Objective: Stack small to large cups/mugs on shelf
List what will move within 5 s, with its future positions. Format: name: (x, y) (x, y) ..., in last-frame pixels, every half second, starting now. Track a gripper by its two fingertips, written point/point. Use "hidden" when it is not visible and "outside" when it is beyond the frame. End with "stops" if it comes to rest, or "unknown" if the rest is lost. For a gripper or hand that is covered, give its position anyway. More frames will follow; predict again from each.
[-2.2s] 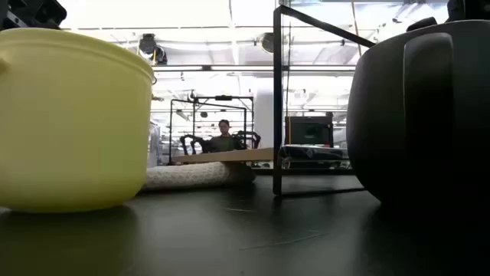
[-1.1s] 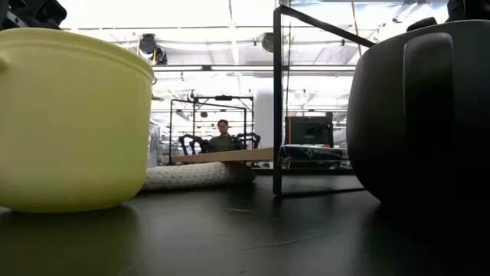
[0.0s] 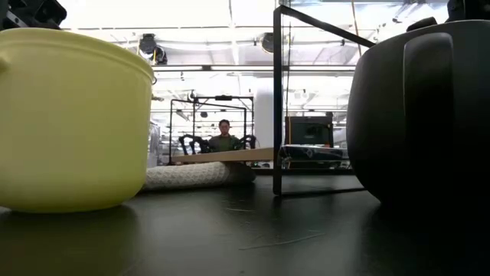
right gripper: (408, 30)/(421, 61) (408, 30)/(421, 61) (408, 30)/(421, 61) (408, 28)/(421, 59) (405, 17)/(415, 43) (385, 2)/(391, 20) outside outside outside (418, 14)/(452, 2) outside

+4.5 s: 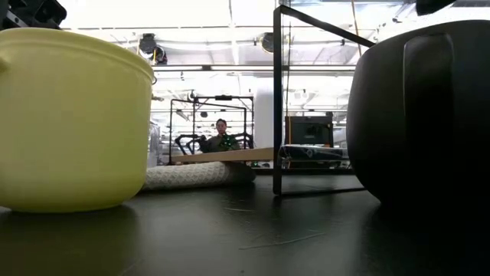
black mug: (436, 117) (436, 117) (436, 117) (436, 117) (436, 117) (436, 117) (437, 116) (440, 112) (450, 90) (449, 47) (433, 8)
right gripper: (418, 14)/(452, 2) outside outside (428, 12)/(467, 16) (419, 34)/(465, 46) (420, 50)/(461, 62) (415, 61)/(445, 67) (412, 66)/(430, 66) (421, 45)/(436, 45) (421, 12)/(436, 12) outside

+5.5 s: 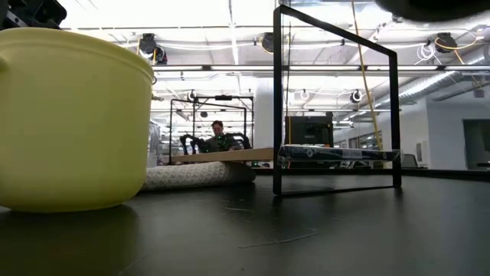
black mug: (435, 3) hidden hidden (272, 8) (252, 28) (244, 56) (241, 81) (244, 87) (248, 97) (254, 113) (256, 120)
right gripper: outside outside outside outside (259, 17)/(266, 20) (256, 42)/(264, 45) (255, 69)/(263, 72) (258, 75)/(266, 77) (262, 85)/(270, 86) (266, 101)/(273, 102) (268, 108)/(275, 109)

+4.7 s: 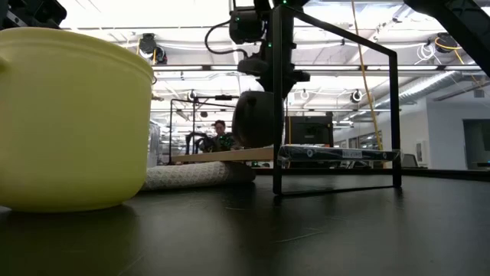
left gripper: (66, 13)/(58, 37) (66, 13)/(58, 37) (66, 13)/(58, 37) (66, 13)/(58, 37) (66, 13)/(58, 37) (66, 13)/(58, 37) (66, 13)/(58, 37) (66, 13)/(58, 37) (66, 13)/(58, 37) (90, 31)/(67, 51) (106, 35)/(74, 55)
right gripper: (268, 107)/(275, 108) (267, 108)/(275, 109) (267, 110)/(275, 110) (265, 110)/(275, 110) (258, 107)/(273, 107) (253, 78)/(262, 80) (282, 22)/(291, 23) (328, 4)/(355, 17) (351, 9)/(378, 29) (367, 16)/(386, 46) (376, 23)/(392, 58)

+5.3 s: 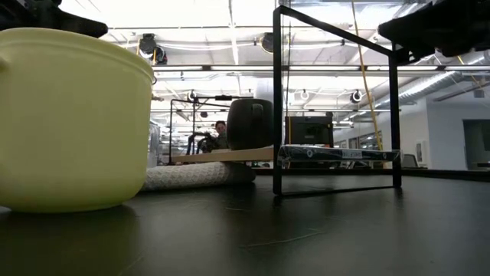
left gripper: (107, 28)/(75, 50) (111, 11)/(77, 34) (155, 8)/(114, 31) (206, 23)/(168, 43) (234, 32)/(200, 45) (242, 50)/(216, 58) (245, 71)/(229, 74) (248, 92)/(242, 90) (253, 95)/(248, 92) (257, 95)/(254, 91) (261, 101)/(257, 98)
right gripper: (378, 29)/(395, 64) (380, 33)/(397, 67) (380, 36)/(397, 69) (380, 39)/(397, 71) (381, 43)/(398, 75) (381, 44)/(398, 75) (381, 44)/(398, 75) (381, 44)/(398, 75) (381, 44)/(398, 76) (381, 44)/(398, 76) (382, 48)/(400, 79)

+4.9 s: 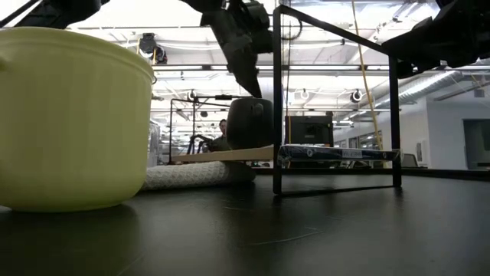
left gripper: (261, 100)/(257, 97) (260, 106)/(256, 103) (259, 104)/(255, 100) (258, 102)/(254, 98) (257, 97)/(254, 93) (255, 89)/(256, 86) (254, 81)/(257, 78) (257, 88)/(260, 85) (255, 100)/(254, 96) (254, 104)/(251, 100) (253, 106)/(250, 102)
right gripper: (381, 45)/(399, 77) (385, 58)/(403, 87) stops

